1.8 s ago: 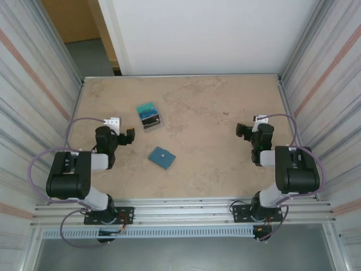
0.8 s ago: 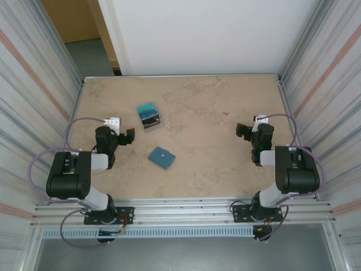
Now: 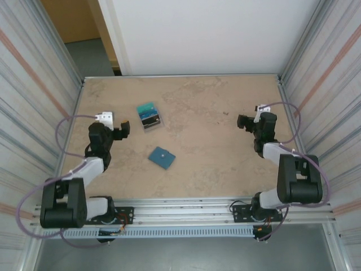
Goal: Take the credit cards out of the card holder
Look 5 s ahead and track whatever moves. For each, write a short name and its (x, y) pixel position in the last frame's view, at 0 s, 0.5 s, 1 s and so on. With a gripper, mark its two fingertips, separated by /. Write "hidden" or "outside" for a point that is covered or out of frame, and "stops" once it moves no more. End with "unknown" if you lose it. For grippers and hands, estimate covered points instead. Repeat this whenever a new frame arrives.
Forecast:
blue card holder: (162, 158) (162, 158) (162, 158) (162, 158) (162, 158) (162, 158) (162, 158) (163, 154) (169, 139) (172, 129) (169, 126)
robot's left gripper: (104, 120)/(124, 119) (114, 130)/(133, 125) (128, 154)/(147, 151) (126, 163)/(146, 161) (131, 164)/(151, 162) (132, 163)/(151, 161) (132, 163)/(151, 161) (132, 162)/(152, 159) (133, 145)/(150, 139) (154, 135)/(164, 132) (161, 128)/(167, 127)
robot's right gripper: (243, 115)/(262, 117) (237, 117)/(257, 118) (199, 131)/(218, 128) (173, 144)/(184, 142) (165, 153)/(174, 152) (164, 156)/(171, 155) (164, 156)/(169, 157) (166, 154)/(167, 154) (177, 138)/(178, 139) (178, 124)/(178, 124) (175, 123)/(175, 123)

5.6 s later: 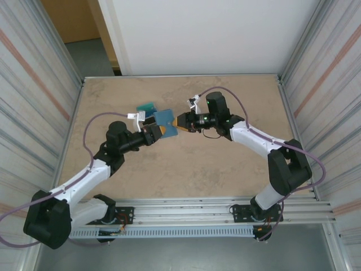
robot's right gripper: (173, 123)/(175, 125) (175, 123)/(181, 122) (166, 126)/(172, 124) (162, 126)/(169, 124) (163, 125)/(167, 124) (165, 124)/(166, 124) (175, 123)/(182, 121) (173, 118)/(184, 116) (179, 126)/(185, 123) (181, 127)/(185, 124) (180, 126)/(182, 123)

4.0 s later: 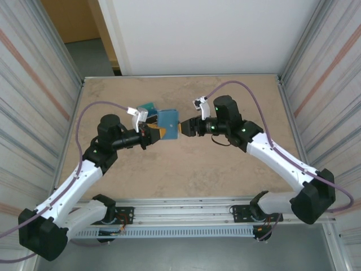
blue card holder: (168, 124) (169, 124) (169, 123) (170, 123) (170, 122) (171, 123) (171, 124) (171, 123) (172, 122) (173, 120) (178, 119)
robot's left gripper: (163, 128)/(164, 129) (165, 127)/(166, 128) (166, 127)/(166, 128) (166, 126)/(166, 128) (167, 125)/(173, 130) (168, 127)/(176, 130) (170, 128)/(178, 130) (170, 128)/(177, 129) (171, 127)/(176, 128) stops
robot's right gripper: (179, 126)/(185, 123) (181, 127)/(185, 124) (180, 126)/(182, 123) (179, 124)/(179, 124) (180, 124)/(181, 124) (178, 125)/(179, 125) (178, 126)/(179, 126) (179, 126)/(179, 125) (179, 123)/(181, 122) (180, 121)/(181, 121) (186, 121)/(187, 121)

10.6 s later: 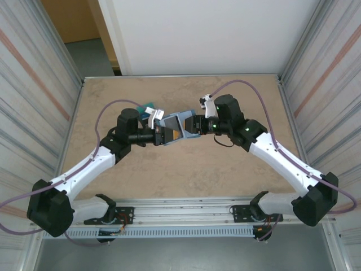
blue card holder: (179, 128) (180, 133) (180, 141) (177, 151) (179, 151) (181, 152) (183, 151) stops
black credit card: (173, 129) (175, 135) (175, 143) (173, 154) (175, 152) (178, 152) stops
robot's left gripper: (177, 133)/(178, 133) (170, 138)/(176, 138) (151, 147)/(165, 143) (142, 145)/(157, 141) (143, 146)/(159, 142) (150, 145)/(168, 145) (157, 145)/(176, 147) (155, 151)/(172, 151) stops
robot's right gripper: (183, 123)/(190, 122) (189, 129)/(190, 129) (187, 137)/(188, 137) (184, 146)/(185, 146) (187, 144)/(189, 145) (187, 146)/(194, 148) (200, 139)/(207, 141) (187, 141)/(192, 142) (182, 145)/(186, 146) (184, 147)/(187, 148) (183, 149)/(186, 150)

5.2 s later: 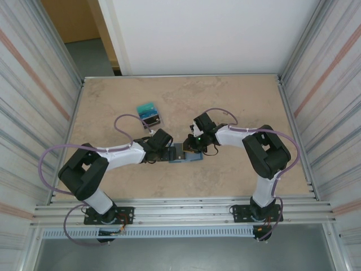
black credit card: (178, 152) (178, 152) (178, 151) (178, 151) (177, 150) (178, 149) (180, 149) (184, 148) (189, 147) (192, 143) (191, 135)
robot's left gripper: (155, 153)/(173, 153) (155, 154)/(172, 153) (155, 154)/(172, 153) (155, 154)/(172, 153) (155, 154)/(172, 153) (155, 154)/(172, 153) (155, 154)/(172, 153) (155, 154)/(172, 153) (155, 154)/(172, 153) (155, 154)/(172, 153) (153, 138)/(169, 134)
robot's right gripper: (183, 149)/(186, 150) (182, 149)/(185, 150) (182, 149)/(184, 150) (181, 148)/(183, 149) (180, 146)/(181, 147) (182, 144)/(182, 145) (184, 145)/(184, 145) (188, 145)/(188, 145) (192, 145)/(193, 145) (197, 140)/(197, 141) (194, 129)/(194, 129)

